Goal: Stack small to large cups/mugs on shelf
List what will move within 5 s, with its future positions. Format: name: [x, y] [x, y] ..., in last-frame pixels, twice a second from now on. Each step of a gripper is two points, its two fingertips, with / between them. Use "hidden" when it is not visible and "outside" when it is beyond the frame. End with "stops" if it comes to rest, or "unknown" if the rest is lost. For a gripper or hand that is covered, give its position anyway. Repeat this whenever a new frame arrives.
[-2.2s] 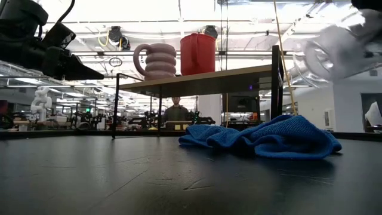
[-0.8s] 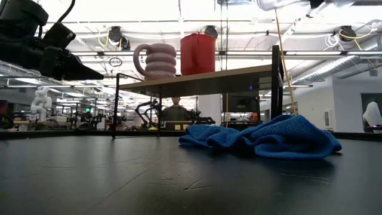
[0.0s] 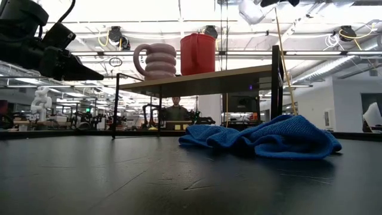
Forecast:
clear plastic cup: [255, 8] [249, 24] [250, 35] [248, 46] [251, 49] [250, 51] [248, 53] [246, 52] stops
right gripper: [260, 5]/[263, 7] [251, 23]/[254, 25] [252, 29]/[256, 31] [250, 41]/[255, 42] [251, 47]/[256, 48] [250, 52]/[255, 53] [248, 55]/[253, 55] [245, 56]/[249, 55] [244, 54]/[248, 53] [243, 49]/[248, 49] [242, 44]/[248, 45]

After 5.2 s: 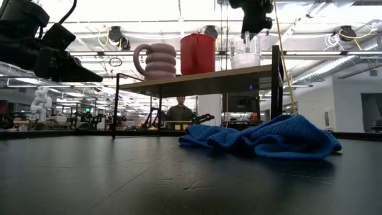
left gripper: [103, 79]/[101, 79] [103, 79]/[101, 79] [103, 79]/[101, 79] [103, 78]/[102, 78] [104, 76]/[102, 76] [103, 64]/[101, 64] [102, 56]/[101, 57] [104, 60]/[102, 60] [104, 61]/[104, 61] [103, 60]/[104, 58] [102, 58]/[104, 55]
right gripper: [241, 42]/[248, 43] [240, 28]/[242, 30] [260, 25]/[262, 27] [288, 29]/[292, 35] [305, 31]/[313, 46] [313, 27]/[324, 45] [302, 41]/[307, 49] [294, 53]/[295, 55] stops

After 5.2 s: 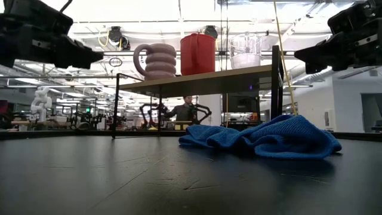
left gripper: [102, 57]/[104, 54] [94, 49]/[94, 49] [83, 43]/[84, 43] [76, 42]/[80, 41] [82, 46]/[83, 46] [85, 46]/[84, 47] [85, 49]/[84, 50] stops
right gripper: [294, 54]/[296, 57] [301, 48]/[304, 64] [308, 41]/[309, 66] [312, 38]/[312, 63] [310, 42]/[312, 64] [301, 44]/[309, 64] [301, 47]/[309, 67] stops

